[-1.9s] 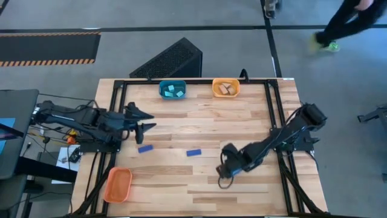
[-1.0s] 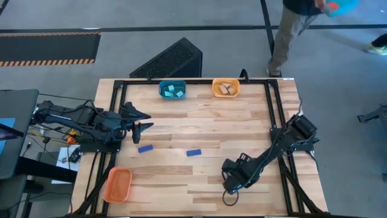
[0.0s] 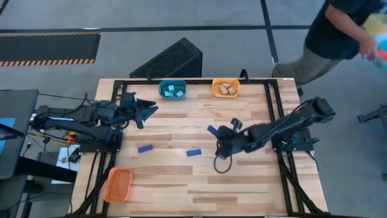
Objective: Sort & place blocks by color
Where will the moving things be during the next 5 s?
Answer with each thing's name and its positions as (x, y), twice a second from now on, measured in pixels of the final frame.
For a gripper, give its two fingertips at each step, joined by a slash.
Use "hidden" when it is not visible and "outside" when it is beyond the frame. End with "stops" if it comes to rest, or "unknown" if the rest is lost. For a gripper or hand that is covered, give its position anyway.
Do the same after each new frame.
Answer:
blue rectangular block: (214, 131) (206, 122) (197, 112) (195, 107) (194, 103) (195, 100) (184, 98) (165, 105) (159, 128) (165, 120) (150, 134)
robot's left gripper: (155, 103)/(157, 107) (170, 104)/(172, 108) (183, 100)/(187, 103) (188, 99)/(193, 103) (189, 98)/(192, 101) (191, 97)/(192, 99) (185, 92)/(185, 93) (158, 101)/(159, 102) (156, 124)/(156, 124) (161, 116)/(161, 116) (144, 134)/(145, 135)
robot's right gripper: (217, 138)/(218, 135) (206, 122)/(206, 119) (200, 113)/(201, 110) (198, 104)/(199, 101) (197, 106)/(198, 102) (198, 105)/(199, 102) (199, 105)/(203, 98) (210, 117)/(216, 110) (215, 122)/(217, 115) (220, 119)/(217, 111) (218, 97)/(224, 93)

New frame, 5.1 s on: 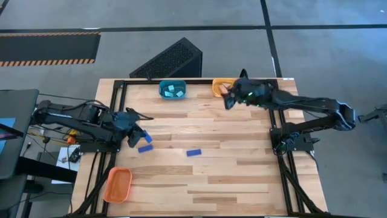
blue rectangular block: (147, 136) (128, 163) (118, 179) (119, 182) (123, 182) stops
blue rectangular block: (193, 153) (193, 153) (193, 153) (193, 153) (193, 153) (186, 142) (178, 131) (173, 131) (172, 130) (136, 157) (121, 173)
robot's left gripper: (144, 133)/(145, 134) (129, 159)/(129, 160) (118, 177)/(118, 179) (127, 169)/(130, 174) (152, 139)/(155, 144) (159, 127)/(163, 135) (175, 122)/(178, 132) (174, 126)/(175, 135) (172, 129)/(172, 132) (135, 152)/(136, 154) (118, 172)/(117, 176)
robot's right gripper: (220, 95)/(227, 90) (198, 126)/(204, 122) (185, 150)/(190, 142) (194, 153)/(195, 142) (196, 153)/(196, 145) (187, 141)/(187, 138) (181, 135)/(181, 132) (176, 134)/(176, 131) (175, 134)/(175, 129) (171, 140)/(172, 130) (149, 152)/(150, 142)

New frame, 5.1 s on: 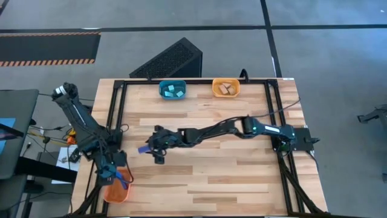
blue rectangular block: (123, 182) (123, 181) (120, 183) (118, 184) (116, 185) stops
blue rectangular block: (145, 148) (145, 148) (148, 140) (151, 131) (153, 126) (150, 137) (143, 153) (133, 170) (127, 176) (123, 180) (123, 179)
robot's left gripper: (116, 172)/(115, 176) (115, 170)/(116, 177) (126, 161)/(128, 168) (137, 135)/(140, 141) (140, 121)/(146, 133) (148, 132)/(149, 141) (150, 142)/(151, 146) (121, 175)/(120, 178) (119, 178)/(118, 183) (121, 168)/(121, 175) (139, 152)/(139, 159)
robot's right gripper: (146, 153)/(146, 142) (148, 152)/(149, 142) (153, 149)/(154, 144) (166, 137)/(166, 134) (160, 124)/(160, 121) (157, 137)/(157, 133) (158, 144)/(158, 141) (172, 139)/(176, 128) (186, 140)/(189, 130) (166, 151)/(168, 141) (168, 136)/(170, 128)

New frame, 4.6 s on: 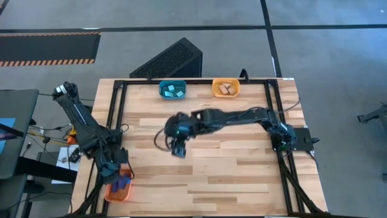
robot's left gripper: (121, 168)/(120, 176) (141, 145)/(142, 152) (163, 117)/(164, 122) (152, 107)/(153, 108) (151, 110)/(151, 110) (149, 114)/(149, 114) (151, 121)/(151, 121) stops
robot's right gripper: (169, 146)/(170, 137) (167, 141)/(168, 134) (199, 112)/(199, 109) (239, 110)/(239, 110) (249, 118)/(249, 118) (247, 125)/(247, 125) (244, 129)/(244, 129) (241, 130)/(241, 130) stops

